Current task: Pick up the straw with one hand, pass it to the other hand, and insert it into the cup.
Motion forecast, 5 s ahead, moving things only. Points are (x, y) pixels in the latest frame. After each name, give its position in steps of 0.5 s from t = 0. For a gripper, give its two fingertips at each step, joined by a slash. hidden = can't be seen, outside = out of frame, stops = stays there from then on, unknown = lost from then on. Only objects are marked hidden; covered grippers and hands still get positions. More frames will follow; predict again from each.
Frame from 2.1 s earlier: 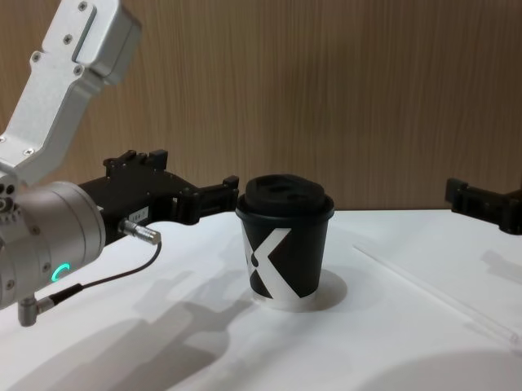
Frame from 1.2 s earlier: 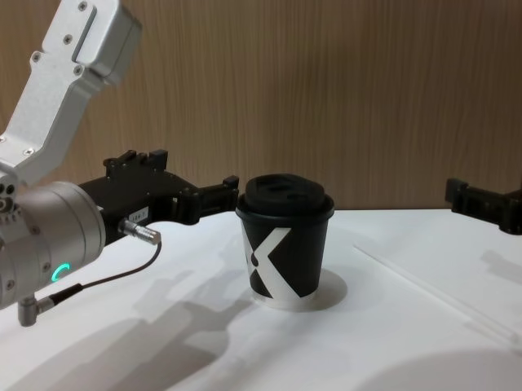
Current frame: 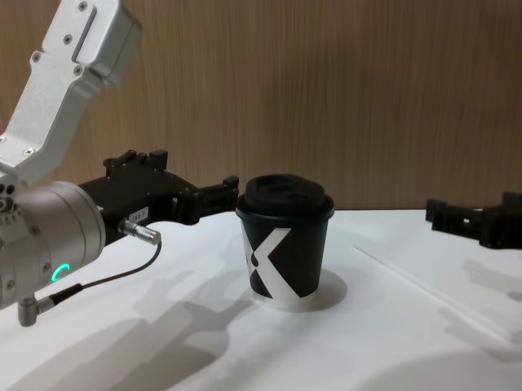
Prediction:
white straw: (435, 292) (435, 292) (435, 292) (435, 292) (435, 292) (435, 292) (435, 292) (433, 293) (429, 295) (424, 287) (428, 229)
right gripper: (431, 211)/(507, 202) (420, 248)/(492, 232) (428, 267)/(497, 250) (436, 286)/(501, 267) (440, 303)/(503, 283) (442, 314)/(499, 295) (452, 314)/(488, 301) (458, 314)/(476, 305) (457, 313)/(467, 309) (457, 304)/(465, 301) (462, 249)/(469, 245)

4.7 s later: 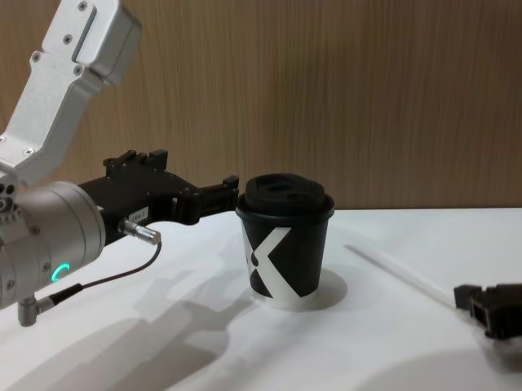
white straw: (424, 280) (431, 194) (426, 111) (374, 41) (345, 8) (341, 0) stops
left gripper: (233, 189)/(162, 160) (233, 189)/(162, 160) (233, 189)/(162, 160) (233, 189)/(162, 160) (233, 189)/(162, 160) (228, 177)/(156, 151) (227, 103)/(154, 94) (228, 40)/(156, 43) (239, 18)/(167, 19) (249, 0)/(179, 0) (260, 0)/(195, 0)
right gripper: (459, 299)/(467, 295) (464, 216)/(471, 212) (457, 135)/(464, 132) (405, 68)/(412, 64) (368, 29)/(375, 25) (357, 11)/(365, 9) (355, 6)/(362, 5) (353, 2)/(360, 2) stops

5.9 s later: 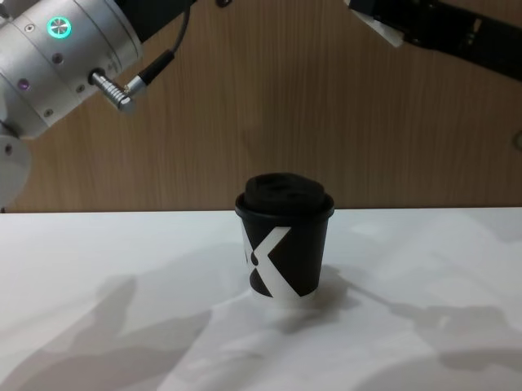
white straw: (340, 0) (340, 0) (340, 0) (340, 0) (341, 0) (334, 0) (313, 1) (293, 2) (285, 36) (276, 59) (276, 78)
left gripper: (280, 0)/(224, 0) (287, 0)/(232, 0) (294, 0)/(240, 0) (278, 0)/(258, 0) (275, 0)/(268, 0) (277, 0)/(269, 0) (273, 0)/(266, 0) (270, 0)/(263, 0) (270, 0)/(262, 0) (271, 0)/(262, 0) (272, 11)/(263, 15)
right gripper: (353, 2)/(360, 1) (353, 2)/(360, 1) (353, 2)/(360, 1) (353, 2)/(360, 1) (349, 1)/(364, 1) (340, 0)/(372, 3) (332, 0)/(380, 4) (325, 0)/(387, 6) stops

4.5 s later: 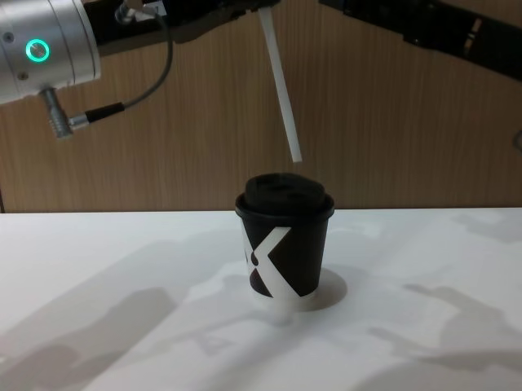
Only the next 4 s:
white straw: (276, 59) (276, 78) (279, 86) (281, 93) (284, 101) (285, 109) (289, 118) (293, 138) (290, 162)
left gripper: (271, 0)/(262, 0) (272, 11)/(263, 15) (275, 17)/(266, 21) (278, 24)/(269, 27) (282, 32)/(273, 35) (287, 46)/(278, 49) (294, 60)/(283, 62) (304, 64)/(261, 67) (288, 65)/(216, 68)

